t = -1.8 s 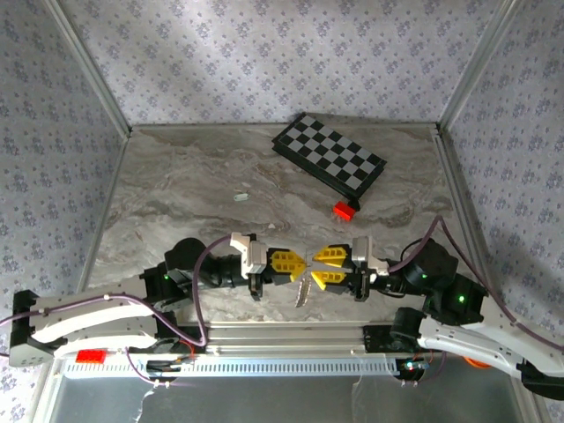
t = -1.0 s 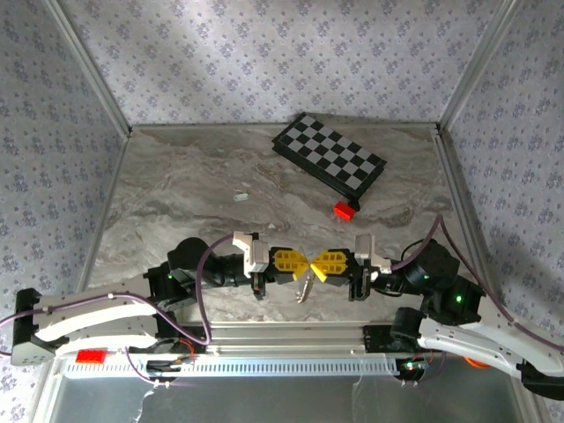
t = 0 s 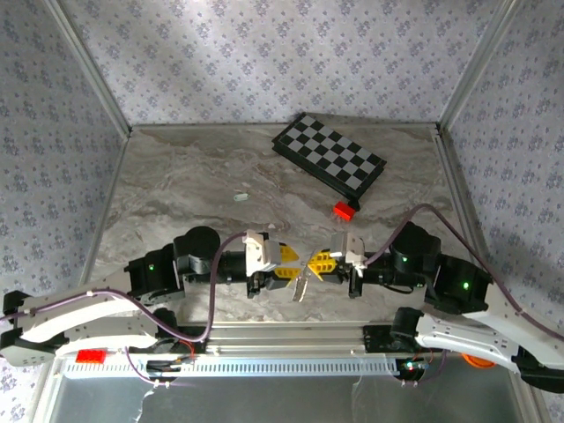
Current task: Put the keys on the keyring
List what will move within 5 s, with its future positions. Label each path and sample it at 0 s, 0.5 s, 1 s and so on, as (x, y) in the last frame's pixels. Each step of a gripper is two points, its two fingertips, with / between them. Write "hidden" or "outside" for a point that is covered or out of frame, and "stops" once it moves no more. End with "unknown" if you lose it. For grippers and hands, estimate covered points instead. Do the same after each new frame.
metal keyring with hanging plate: (302, 282) (300, 285) (299, 287) (300, 286) (300, 288) (299, 288) (300, 289) (300, 288) (298, 283) (291, 282) (281, 276)
robot's left gripper: (297, 257)/(299, 269) (298, 261)/(300, 271) (300, 264)/(301, 270) (300, 266)/(301, 269) (300, 268)/(300, 271) (300, 267)/(300, 272) (299, 270)/(299, 270) (299, 270)/(299, 270) (298, 271)/(298, 271) (290, 269)/(290, 269) (276, 260)/(276, 260)
robot's right gripper: (308, 265)/(308, 264) (306, 267)/(306, 267) (306, 271)/(306, 271) (305, 271)/(305, 271) (305, 273)/(305, 272) (305, 274)/(305, 273) (304, 273)/(304, 273) (305, 280)/(305, 268) (311, 282)/(315, 253) (305, 252)/(320, 221) (287, 214)/(310, 195)

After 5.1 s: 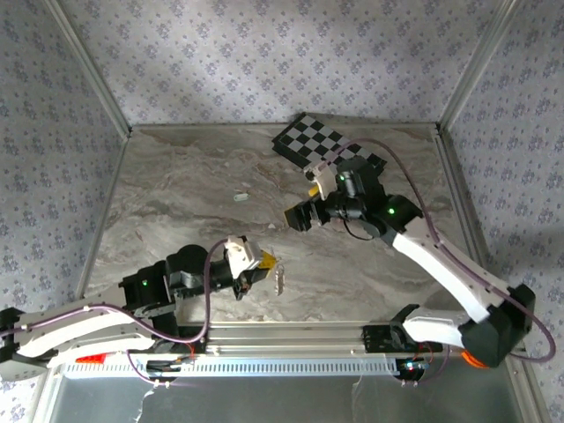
metal keyring with hanging plate: (279, 275) (267, 270) (255, 262) (243, 254) (239, 255) (239, 260) (235, 258) (235, 259) (233, 256) stops
robot's left gripper: (274, 259)/(274, 259) (259, 251)/(259, 251) (245, 244)/(245, 244) (239, 243)/(239, 243) (234, 244)/(234, 244) (230, 243)/(231, 243) (226, 242)/(226, 242) stops
robot's right gripper: (286, 212)/(309, 194) (263, 188)/(285, 177) (254, 185)/(273, 179) (254, 189)/(271, 185) (251, 192)/(265, 190) (249, 191)/(259, 190) (249, 191)/(256, 190) stops

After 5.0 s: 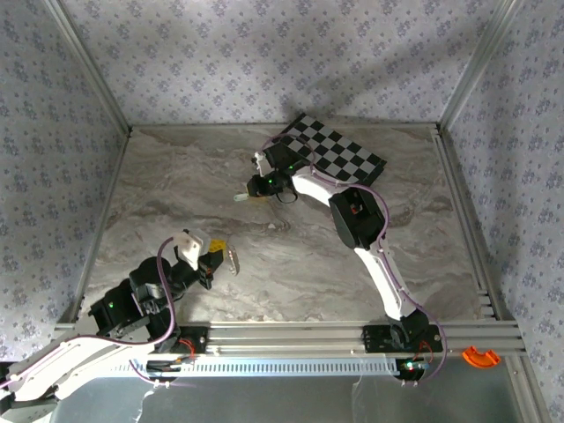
metal keyring with hanging plate: (232, 256) (234, 256) (236, 260) (238, 260) (241, 259) (252, 263) (255, 263) (253, 263) stops
key with pale green tag: (241, 196) (242, 198) (249, 208) (277, 227) (290, 261) (292, 280) (285, 273) (286, 269) (296, 264) (305, 274) (308, 275)
robot's left gripper: (224, 243)/(224, 243) (225, 243)/(225, 243) (226, 243)/(226, 243) (227, 244)/(227, 244) (234, 245)/(234, 245) (244, 248)/(244, 248) stops
robot's right gripper: (249, 193)/(252, 193) (250, 194)/(252, 194) (257, 201)/(257, 201) (280, 221)/(280, 221) (293, 255)/(293, 255) (292, 272)/(292, 271) (286, 263)/(286, 263) (287, 261)/(287, 261) (296, 256)/(296, 256) (307, 267)/(307, 267) (309, 269)/(310, 269)

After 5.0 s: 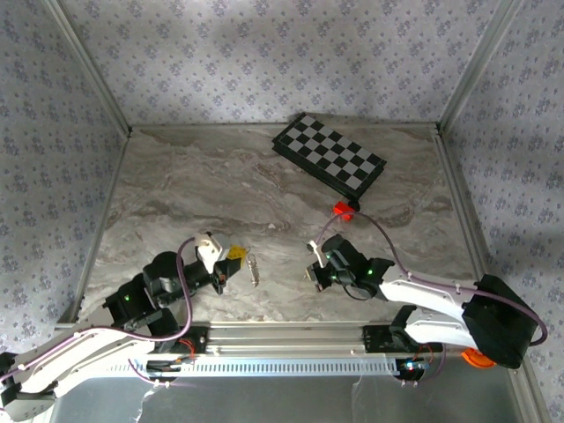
robot's right gripper: (309, 269)/(310, 269) (313, 271)/(314, 271) (309, 265)/(318, 262) (314, 268)/(325, 266) (309, 271)/(319, 268) (312, 275)/(320, 272) (312, 275)/(318, 273) (311, 273)/(316, 271) (312, 275)/(316, 273) (312, 274)/(314, 273) (312, 270)/(312, 270)

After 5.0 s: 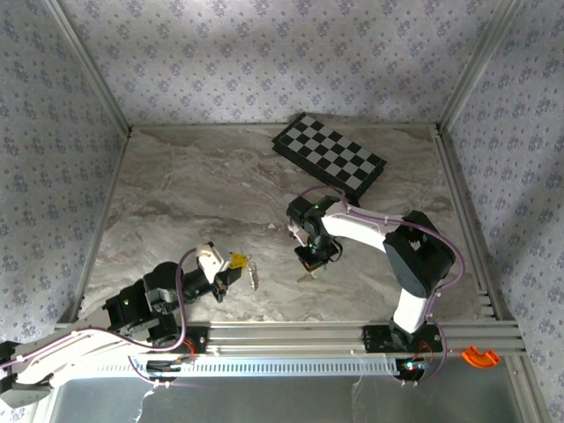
robot's right gripper: (312, 270)/(312, 270) (310, 271)/(311, 271) (310, 273)/(310, 273) (309, 273)/(309, 273) (308, 275)/(312, 273) (307, 269)/(319, 263) (309, 271)/(321, 264) (308, 275)/(318, 269) (306, 278)/(314, 272) (309, 280)/(315, 276) (310, 281)/(314, 278)

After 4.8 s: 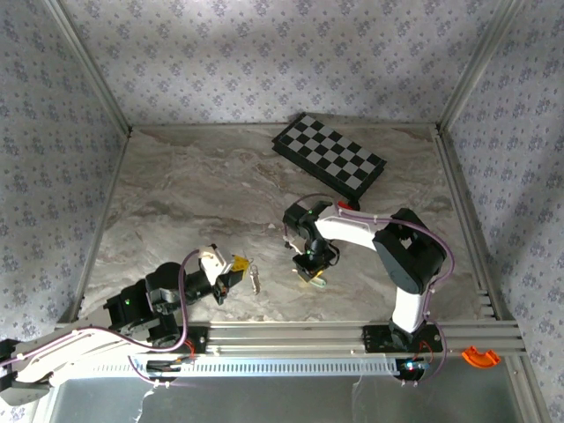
metal keyring with hanging plate: (254, 277) (254, 277) (254, 277) (254, 277) (254, 277) (253, 277) (253, 277) (254, 277) (262, 281) (270, 282) (277, 279)
key with pale green tag: (312, 278) (311, 280) (311, 280) (310, 280) (310, 280) (310, 280) (307, 278) (297, 265) (291, 259) (290, 262) (291, 266)
robot's left gripper: (248, 262)/(248, 262) (248, 262)/(248, 262) (248, 262)/(248, 262) (248, 262)/(248, 262) (248, 262)/(248, 262) (248, 262)/(248, 262) (247, 262)/(247, 262) (247, 262)/(247, 262) (254, 263)/(254, 263) (270, 265)/(270, 265) (274, 264)/(274, 264)
robot's right gripper: (308, 280)/(313, 277) (309, 280)/(313, 277) (308, 279)/(312, 276) (310, 280)/(312, 278) (307, 279)/(310, 278) (307, 278)/(309, 276) (308, 277)/(308, 276) (303, 263)/(303, 263) (289, 251)/(289, 251) (294, 261)/(294, 261) (293, 260)/(293, 260)

